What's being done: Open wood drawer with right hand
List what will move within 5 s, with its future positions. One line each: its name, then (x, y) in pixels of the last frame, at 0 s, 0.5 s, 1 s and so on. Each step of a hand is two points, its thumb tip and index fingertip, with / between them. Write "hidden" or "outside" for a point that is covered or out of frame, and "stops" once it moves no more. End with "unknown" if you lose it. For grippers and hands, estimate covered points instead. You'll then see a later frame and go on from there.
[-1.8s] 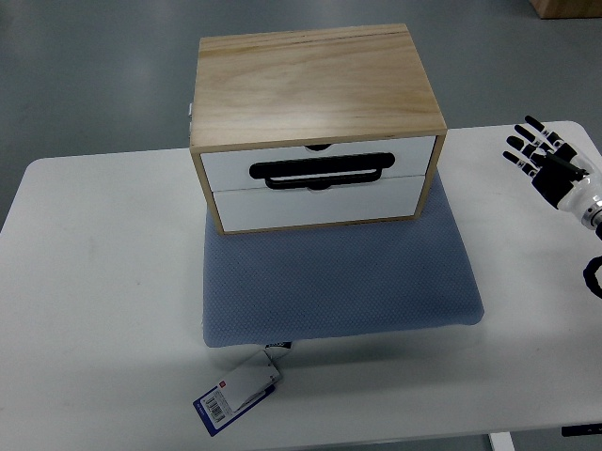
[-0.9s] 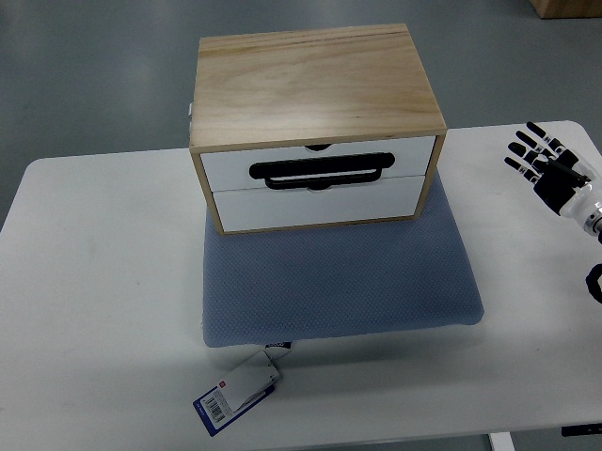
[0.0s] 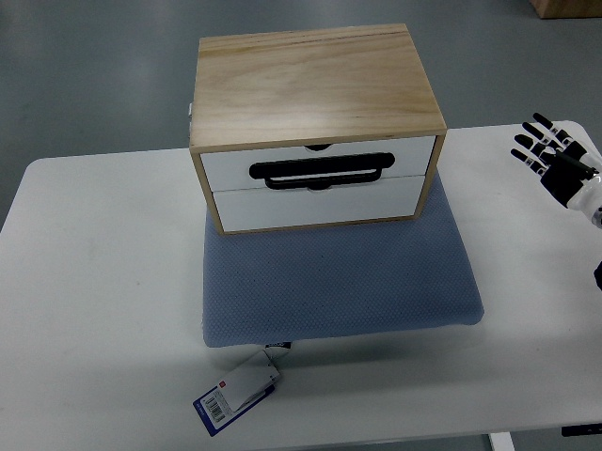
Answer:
black and white robot hand: (543, 155)/(535, 116) (576, 128)/(567, 84) (569, 43)/(562, 24) (529, 29)/(518, 0) (494, 52)/(477, 3) (459, 76)/(427, 17) (413, 103)/(357, 37) (368, 131)/(287, 58) (332, 176)/(260, 114) (315, 204)/(253, 150) (326, 213)/(270, 159)

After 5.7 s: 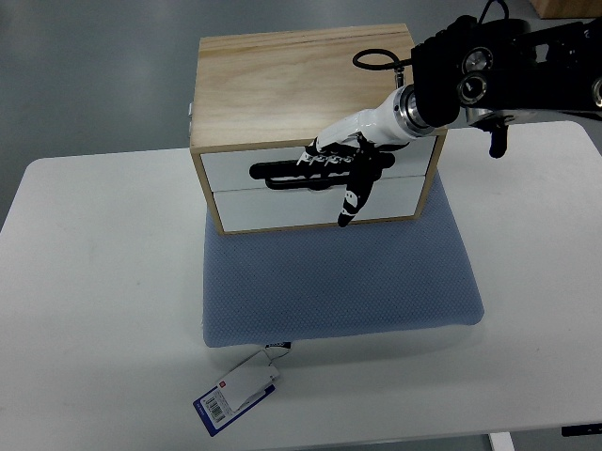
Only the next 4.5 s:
white-fronted wooden drawer with black handle: (319, 163) (320, 168) (322, 175) (324, 182) (326, 188) stops
black and white robot hand: (341, 225)/(294, 173) (351, 232)/(301, 183) (361, 245)/(307, 199) (370, 260)/(311, 216) (378, 269)/(314, 226) (377, 253)/(310, 208) (369, 205)/(301, 153) (372, 39)/(312, 27) (489, 1)/(467, 0) (533, 60)/(534, 40)

